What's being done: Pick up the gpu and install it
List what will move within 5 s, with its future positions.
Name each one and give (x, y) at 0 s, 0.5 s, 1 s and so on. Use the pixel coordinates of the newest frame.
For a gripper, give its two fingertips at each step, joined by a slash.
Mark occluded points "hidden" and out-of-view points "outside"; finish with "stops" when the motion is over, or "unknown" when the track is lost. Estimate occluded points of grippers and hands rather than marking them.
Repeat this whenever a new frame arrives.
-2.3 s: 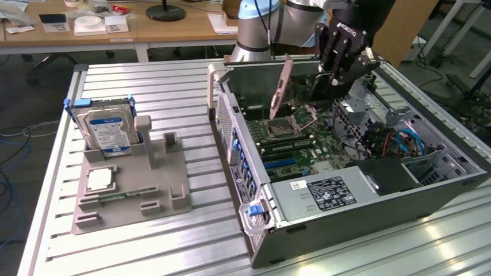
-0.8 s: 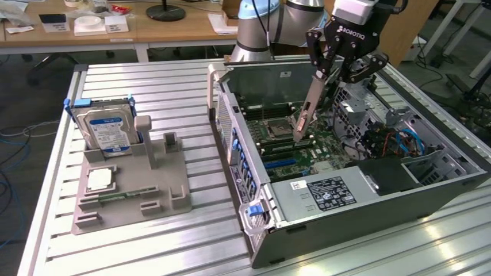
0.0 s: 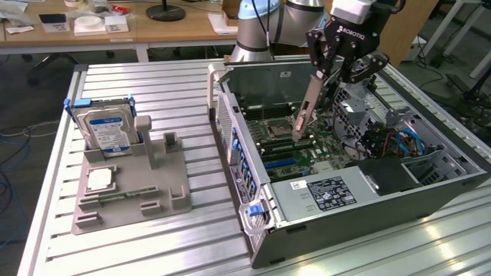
graphics card with metal bracket: (317, 103) (315, 101) (312, 100) (310, 98) (308, 97) (306, 97) (305, 99) (304, 100) (303, 103) (303, 106) (301, 110)
gripper: (321, 92)/(330, 96) (321, 92)/(330, 97) (321, 92)/(329, 98) (320, 93)/(328, 99) (320, 94)/(327, 99) (319, 95)/(326, 101) (318, 98)/(324, 104) (316, 103)/(322, 109) (315, 106)/(320, 112) (315, 108)/(319, 114) (315, 110)/(319, 116)

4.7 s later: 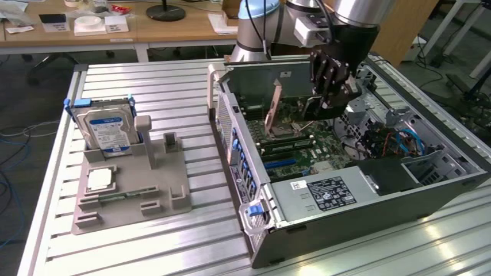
graphics card with metal bracket: (302, 107) (300, 111) (298, 115) (296, 118) (295, 122) (294, 125) (292, 128) (291, 131) (290, 133) stops
gripper: (315, 108)/(320, 114) (314, 112)/(318, 118) (309, 114)/(313, 120) (307, 117)/(311, 124) (306, 121)/(310, 127) (305, 124)/(308, 130) (303, 127)/(306, 134) (301, 131)/(305, 137) (300, 133)/(303, 140) stops

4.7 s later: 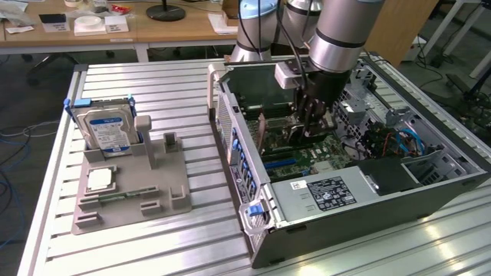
graphics card with metal bracket: (290, 135) (288, 137) (286, 140) (284, 142) (283, 145) (283, 146) (282, 148) (282, 149) stops
gripper: (300, 135)/(303, 141) (298, 137)/(302, 143) (296, 138)/(299, 145) (294, 141)/(298, 147) (292, 142)/(295, 149) (291, 144)/(294, 150) (291, 146)/(294, 152) (291, 148)/(294, 154) (290, 148)/(293, 155) stops

